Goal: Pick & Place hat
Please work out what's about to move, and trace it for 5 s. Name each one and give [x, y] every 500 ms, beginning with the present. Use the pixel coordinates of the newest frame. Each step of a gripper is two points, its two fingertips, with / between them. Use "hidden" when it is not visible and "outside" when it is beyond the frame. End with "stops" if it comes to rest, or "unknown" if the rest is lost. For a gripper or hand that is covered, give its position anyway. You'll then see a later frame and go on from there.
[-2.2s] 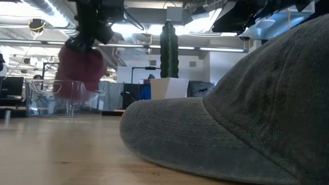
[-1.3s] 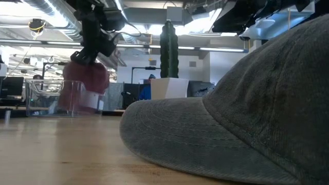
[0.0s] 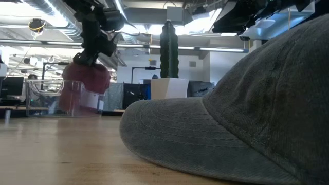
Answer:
robot's left gripper: [94, 64]/[93, 66] [94, 65]/[93, 67] [92, 62]/[89, 66] [105, 50]/[106, 55] [134, 45]/[138, 39] [159, 22]/[162, 10] stops
robot's right gripper: [214, 25]/[213, 30] [214, 25]/[213, 30] [214, 25]/[213, 30] [215, 22]/[213, 29] [245, 55]/[243, 63] [242, 71]/[237, 77] [238, 103]/[232, 105] [238, 125]/[232, 123] [238, 126]/[235, 125] [238, 126]/[237, 126] [231, 91]/[231, 91]

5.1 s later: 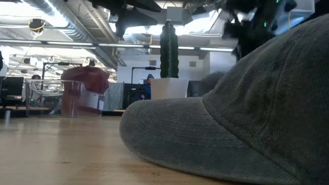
gray baseball cap: [230, 93] [237, 49] [253, 42] [260, 59] [258, 77] hidden hidden hidden hidden hidden hidden
robot's left gripper: [158, 22]/[161, 11] [158, 22]/[161, 10] [158, 22]/[161, 11] [158, 22]/[161, 11] [158, 23]/[161, 11] [158, 23]/[161, 11] [158, 23]/[161, 12] [158, 23]/[161, 12] [158, 22]/[161, 11] [158, 14]/outside [157, 17]/outside
robot's right gripper: [233, 77]/[232, 77] [234, 17]/[234, 17] [248, 16]/[248, 16] [256, 32]/[256, 32] [251, 55]/[251, 55] [256, 65]/[256, 65] [256, 67]/[255, 65] [253, 67]/[251, 59] [241, 55]/[244, 45] [217, 21]/[216, 33] [226, 19]/[226, 40]

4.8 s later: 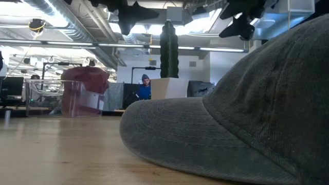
gray baseball cap: [252, 108] [252, 108] [252, 108] [252, 108] [251, 108] [250, 107] [247, 106] [282, 75] [316, 36] [305, 44] [301, 71]
robot's left gripper: [158, 14]/outside [151, 19]/outside [149, 30]/outside [147, 29]/outside [144, 24]/outside [144, 23]/outside [145, 25]/outside [146, 26]/outside [149, 30]/outside [150, 32]/outside [148, 34]/[150, 3]
robot's right gripper: [220, 19]/[219, 35] [245, 12]/[243, 39] outside outside outside outside outside outside outside outside outside

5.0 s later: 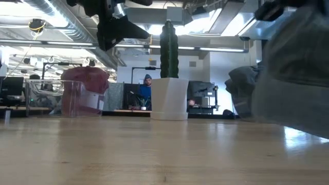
gray baseball cap: [301, 73] [253, 78] [219, 60] [226, 48] [236, 44] [240, 42] [241, 42] [250, 31] [261, 30] [272, 58] [270, 78]
robot's left gripper: [148, 34]/[150, 4] [155, 40]/[156, 17] [161, 49]/[164, 33] [165, 49]/[170, 36] [165, 53]/[171, 42] [164, 54]/[171, 43] [164, 54]/[171, 43] [164, 54]/[171, 43] [164, 56]/[170, 46] stops
robot's right gripper: outside/[328, 22] [256, 40]/[253, 40] [230, 30]/[229, 29] [235, 22]/[234, 21] [245, 18]/[245, 17] [249, 18]/[249, 17] [250, 20]/[250, 20] [259, 12]/[259, 12] [272, 8]/[273, 8] [280, 36]/[280, 35] [280, 53]/[280, 52]

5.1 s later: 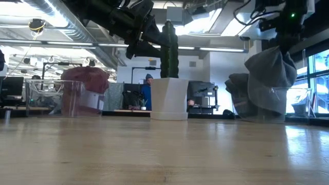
gray baseball cap: [270, 80] [272, 89] stops
robot's left gripper: [164, 56]/[170, 46] [164, 56]/[170, 46] [163, 57]/[170, 47] [163, 55]/[169, 45] [159, 52]/[165, 42] [146, 22]/[150, 9] [115, 15]/outside [94, 20]/[91, 4] [92, 35]/[87, 20] [92, 45]/[88, 31] [91, 53]/[88, 40]
robot's right gripper: [280, 55]/[280, 54] [268, 70]/[268, 69] [267, 69]/[266, 65] [265, 63]/[264, 56] [269, 55]/[272, 50] [244, 32]/[246, 38] [255, 11]/[249, 22] [268, 25]/[260, 35] [269, 27]/[259, 38] [266, 33]/[257, 43] [264, 41]/[255, 50]

